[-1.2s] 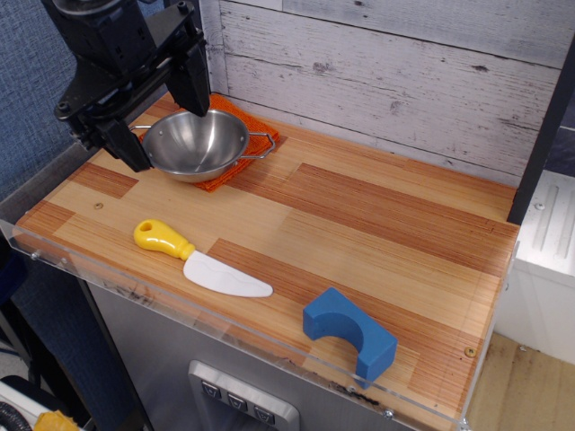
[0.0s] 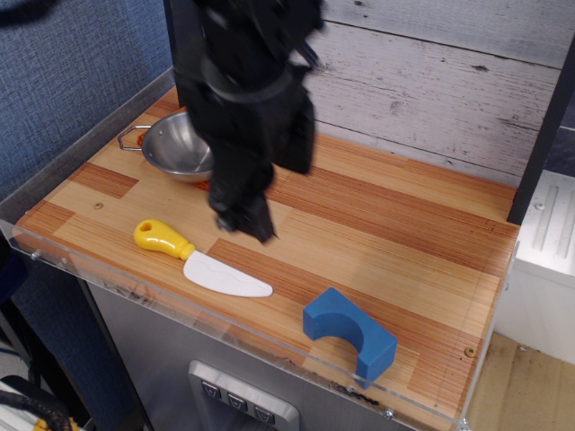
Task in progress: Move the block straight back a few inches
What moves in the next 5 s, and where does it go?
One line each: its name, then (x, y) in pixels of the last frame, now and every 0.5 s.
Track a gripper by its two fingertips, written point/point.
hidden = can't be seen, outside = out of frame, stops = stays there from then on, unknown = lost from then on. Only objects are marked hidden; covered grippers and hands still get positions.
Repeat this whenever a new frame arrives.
blue arch block: (350, 334) (350, 334) (350, 334) (350, 334) (352, 334) (353, 326) (333, 273) (314, 204) (341, 183) (380, 200) (397, 207)
black robot gripper: (266, 239)/(300, 171) (307, 296)/(351, 235) (337, 338)/(386, 283) (348, 358)/(398, 305) (357, 351)/(388, 318) (358, 336)/(376, 315) (338, 282)/(356, 262) (318, 211)/(336, 192) (344, 187)/(364, 171) (382, 206)/(401, 191) (399, 214)/(419, 198)

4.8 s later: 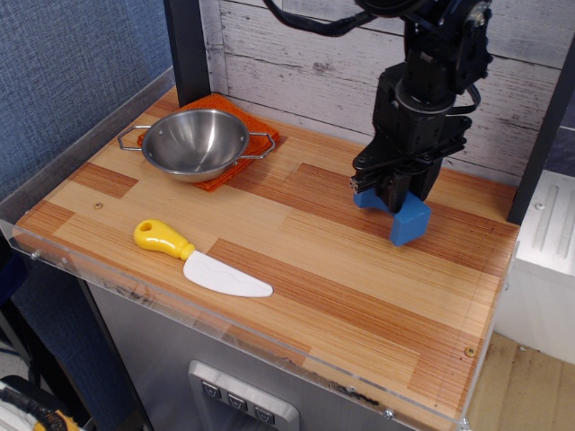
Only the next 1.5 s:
blue arch block: (394, 206) (400, 211) (402, 218) (402, 218)
black robot gripper: (395, 212)/(415, 197) (403, 218)/(424, 202) (401, 229)/(433, 210) (394, 236)/(443, 211)

